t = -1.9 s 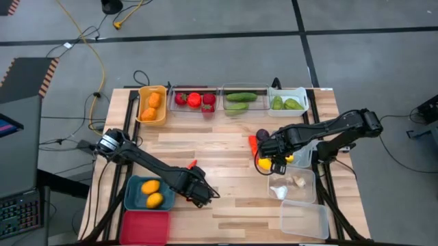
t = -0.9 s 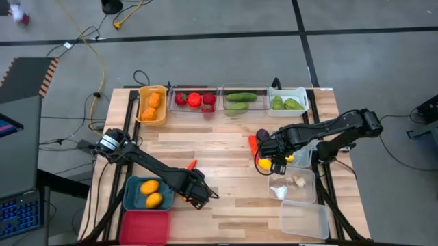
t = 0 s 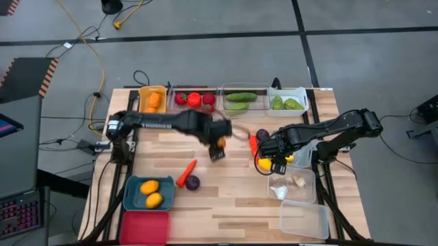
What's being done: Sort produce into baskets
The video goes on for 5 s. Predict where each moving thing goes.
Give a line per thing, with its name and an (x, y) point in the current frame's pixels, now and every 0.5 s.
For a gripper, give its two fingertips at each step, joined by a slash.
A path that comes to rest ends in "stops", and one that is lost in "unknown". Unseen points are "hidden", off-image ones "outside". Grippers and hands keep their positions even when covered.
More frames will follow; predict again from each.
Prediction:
orange-red tomato: (219, 142) (201, 114) (194, 102) (194, 104) stops
robot's left gripper: (214, 138)/(219, 151) (201, 99)/(208, 110) (194, 90)/(203, 99) (193, 88)/(203, 100) (192, 86)/(202, 99) (192, 86)/(202, 99) (192, 86)/(201, 99) (188, 77)/(197, 92) (183, 90)/(193, 106) (184, 107)/(192, 123) (188, 109)/(197, 124)
robot's right gripper: (277, 159)/(279, 150) (277, 159)/(279, 150) (274, 159)/(276, 150) (270, 160)/(273, 151) (265, 161)/(267, 152) (264, 157)/(267, 147) (262, 151)/(268, 137) (257, 140)/(263, 125) (257, 137)/(261, 122) (260, 143)/(263, 128) (262, 140)/(265, 126)

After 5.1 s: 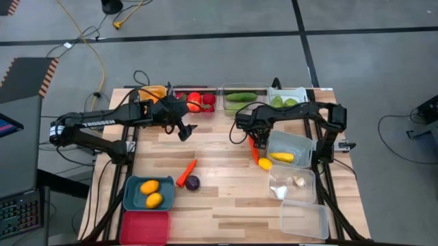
dark purple plum: hidden hidden hidden hidden (282, 197) (299, 211) (308, 220) (302, 222) (296, 223) stops
robot's left gripper: (189, 109)/(197, 125) (189, 110)/(197, 125) (189, 110)/(197, 125) (189, 110)/(197, 126) (190, 111)/(197, 127) (190, 111)/(197, 127) (190, 111)/(197, 127) (190, 111)/(197, 127) (192, 122)/(199, 137) (197, 147)/(201, 165) (197, 171)/(198, 189)
robot's right gripper: (263, 139)/(265, 126) (264, 138)/(266, 128) (261, 135)/(263, 125) (260, 156)/(263, 146) (282, 200)/(287, 189) (309, 224)/(313, 212) (312, 227)/(316, 214) (312, 229)/(316, 212) (311, 228)/(315, 211) (305, 225)/(310, 209) (295, 218)/(299, 202)

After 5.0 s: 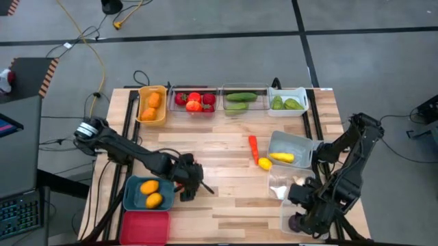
dark purple plum: hidden hidden hidden hidden (219, 188) (226, 187) (231, 187) stops
robot's left gripper: (197, 171)/(198, 189) (196, 175)/(196, 192) (194, 175)/(194, 192) (194, 177)/(195, 190) (213, 181)/(214, 194) (233, 180)/(232, 193) (233, 180)/(231, 193) (232, 183)/(231, 196) (233, 182)/(232, 195) stops
robot's right gripper: (295, 218)/(299, 202) (286, 211)/(289, 194) (281, 208)/(285, 191) (272, 201)/(274, 183) (266, 199)/(266, 179) (248, 202)/(243, 185) (235, 193)/(231, 178) (234, 196)/(227, 182) stops

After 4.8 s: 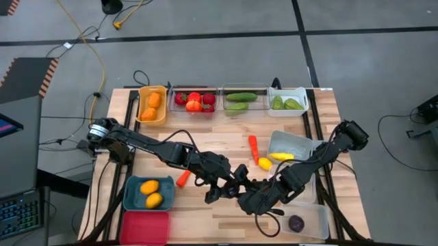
dark purple plum: (296, 223) (296, 223) (296, 223) (296, 223) hidden hidden hidden (291, 219) (293, 213) (294, 214) hidden
robot's left gripper: (233, 179)/(233, 194) (234, 178)/(233, 194) (235, 175)/(232, 194) (225, 165)/(224, 184) (224, 165)/(224, 184) (224, 166)/(224, 184) (224, 166)/(223, 184) (206, 161)/(209, 179) (191, 161)/(197, 175) (187, 165)/(191, 174) (190, 168)/(191, 172)
robot's right gripper: (233, 195)/(228, 183) (233, 196)/(227, 184) (238, 197)/(232, 184) (257, 207)/(252, 193) (279, 228)/(278, 213) (302, 229)/(303, 214) (302, 230)/(304, 212) (302, 230)/(304, 211) (302, 230)/(304, 211) (296, 227)/(299, 208) (289, 227)/(290, 208)

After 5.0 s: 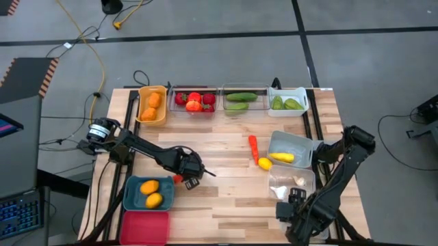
orange carrot: (186, 174) (190, 177) (190, 196) (156, 226) (137, 232) (146, 226) (146, 219) stops
robot's left gripper: (190, 168)/(191, 172) (195, 172)/(197, 176) (201, 193)/(202, 196) (161, 226)/(163, 230) (143, 227)/(144, 232) (142, 225)/(145, 233) (145, 224)/(148, 233) (161, 222)/(164, 231) (184, 199)/(185, 208) (191, 186)/(192, 195) (193, 184)/(193, 193)
robot's right gripper: (289, 227)/(290, 208) (280, 221)/(279, 202) (272, 214)/(270, 195) (270, 212)/(268, 193) (270, 212)/(268, 193) (270, 212)/(268, 193) (270, 212)/(268, 193) (260, 200)/(261, 182) (249, 178)/(255, 163) (249, 151)/(258, 138) (250, 142)/(260, 131)

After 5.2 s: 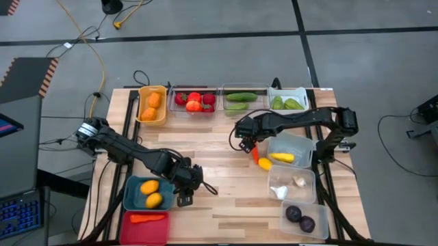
orange carrot: (254, 149) (254, 149) (254, 149) (255, 150) (255, 150) (245, 146) (225, 144) (218, 147) (217, 147) (216, 143) (217, 135)
robot's left gripper: (193, 183)/(193, 192) (193, 183)/(193, 192) (193, 183)/(194, 192) (193, 182)/(194, 191) (193, 182)/(194, 191) (194, 181)/(195, 190) (210, 164)/(213, 172) (220, 156)/(224, 164) (219, 154)/(223, 161) (215, 147)/(220, 154) (214, 139)/(220, 145)
robot's right gripper: (249, 141)/(259, 131) (248, 142)/(259, 133) (248, 144)/(257, 136) (248, 143)/(255, 137) (249, 143)/(255, 137) (242, 139)/(248, 134) (219, 135)/(223, 129) (214, 142)/(216, 133) (213, 144)/(215, 135) (213, 140)/(215, 131) (214, 129)/(218, 121)

